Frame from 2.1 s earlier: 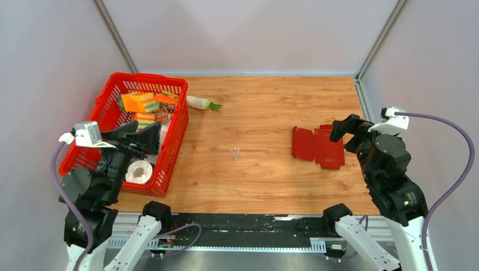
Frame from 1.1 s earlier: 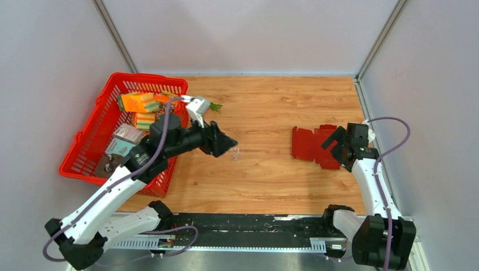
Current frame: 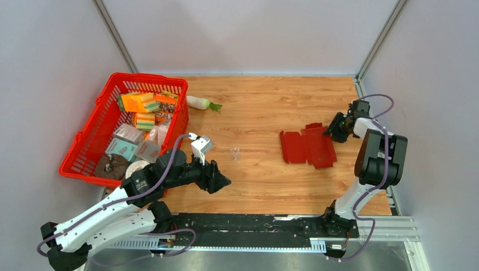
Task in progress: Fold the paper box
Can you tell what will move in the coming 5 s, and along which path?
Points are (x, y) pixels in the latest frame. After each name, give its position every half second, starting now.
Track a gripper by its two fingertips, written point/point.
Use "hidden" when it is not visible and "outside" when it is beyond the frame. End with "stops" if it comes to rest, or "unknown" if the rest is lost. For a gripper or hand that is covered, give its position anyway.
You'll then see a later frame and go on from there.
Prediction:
red paper box: (308, 146) (273, 145) (264, 147) (260, 156) (259, 161) (260, 163) (265, 165) (262, 164) (256, 161) stops
small clear plastic bag: (236, 153) (236, 153) hidden (226, 164) (222, 169) (222, 170) (222, 170) (220, 169) stops
robot's left gripper: (221, 172)/(231, 180) (222, 170)/(234, 178) (235, 149)/(249, 154) (243, 123)/(256, 127) (248, 138)/(255, 141) (252, 142)/(252, 142) (249, 145)/(249, 145) (244, 144)/(251, 147) (263, 121)/(263, 121) (264, 128)/(264, 128) (264, 129)/(266, 129)
robot's right gripper: (324, 133)/(330, 138) (289, 135)/(290, 135) (277, 130)/(277, 130) (272, 137)/(272, 137) (270, 142)/(270, 142) (271, 141)/(272, 141) (271, 143)/(276, 142) (272, 147)/(272, 147) stops

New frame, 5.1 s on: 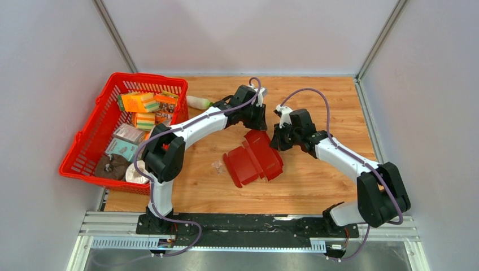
robot's left gripper: (264, 128)/(267, 129) (267, 125)/(268, 126) (262, 142)/(262, 142) (256, 140)/(260, 142) (236, 142)/(242, 142) (241, 143)/(246, 143) (239, 145)/(246, 145) (243, 149)/(245, 149) (248, 152)/(254, 153) (255, 123)/(261, 126) (257, 133)/(262, 136)

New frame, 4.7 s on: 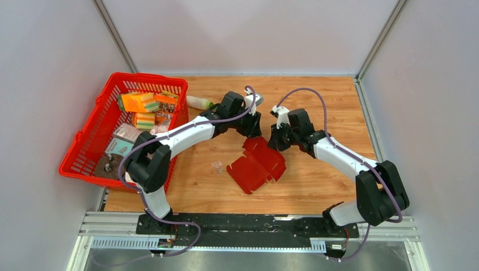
red paper box: (256, 165) (256, 165) (256, 165) (257, 160) (255, 154) (257, 153) (257, 153) (257, 154) (257, 152) (260, 149) (262, 147)
robot's left gripper: (256, 131)/(261, 134) (256, 134)/(262, 138) (255, 141)/(256, 142) (250, 137)/(250, 137) (243, 131)/(243, 131) (243, 133)/(243, 133) (243, 133)/(243, 133) (243, 134)/(243, 134) (242, 136)/(243, 136) (220, 138)/(226, 139) (223, 147)/(227, 148)
robot's right gripper: (268, 145)/(268, 145) (267, 145)/(267, 145) (267, 145)/(267, 145) (265, 131)/(276, 131) (263, 122)/(273, 134) (260, 124)/(262, 134) (258, 127)/(259, 136) (257, 129)/(258, 135) (258, 131)/(258, 131) (255, 128)/(255, 128) (256, 133)/(256, 133)

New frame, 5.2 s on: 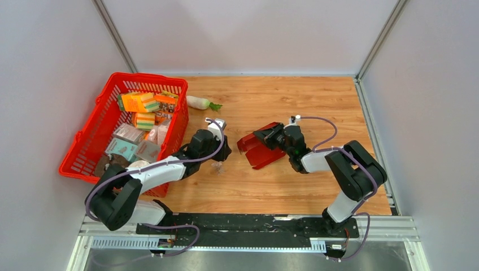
red paper box: (263, 145) (263, 145) (264, 147) (264, 148) (262, 148) (260, 150) (258, 151) (256, 151) stops
robot's left gripper: (226, 149)/(231, 150) (241, 147)/(244, 148) (244, 145)/(248, 147) (244, 144)/(247, 145) (244, 139)/(244, 139) (242, 138)/(242, 138) (241, 139)/(241, 139) (238, 139)/(238, 139) stops
robot's right gripper: (254, 132)/(254, 132) (255, 132)/(255, 132) (257, 133)/(257, 133) (257, 134)/(257, 134) (259, 133)/(259, 133) (257, 135)/(257, 135) (255, 135)/(255, 135) (254, 140)/(262, 149) (267, 141)/(278, 144) (265, 140)/(274, 142) (263, 139)/(271, 141)

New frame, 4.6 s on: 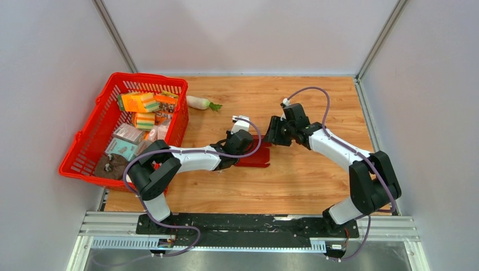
robot's right gripper: (264, 140)/(273, 142) (261, 139)/(269, 141) (260, 139)/(269, 142) (268, 138)/(272, 139) (275, 144)/(275, 144) (275, 148)/(275, 148) (269, 147)/(269, 147) (275, 143)/(276, 143) (277, 147)/(281, 146) (276, 143)/(276, 142) (271, 147)/(271, 147)

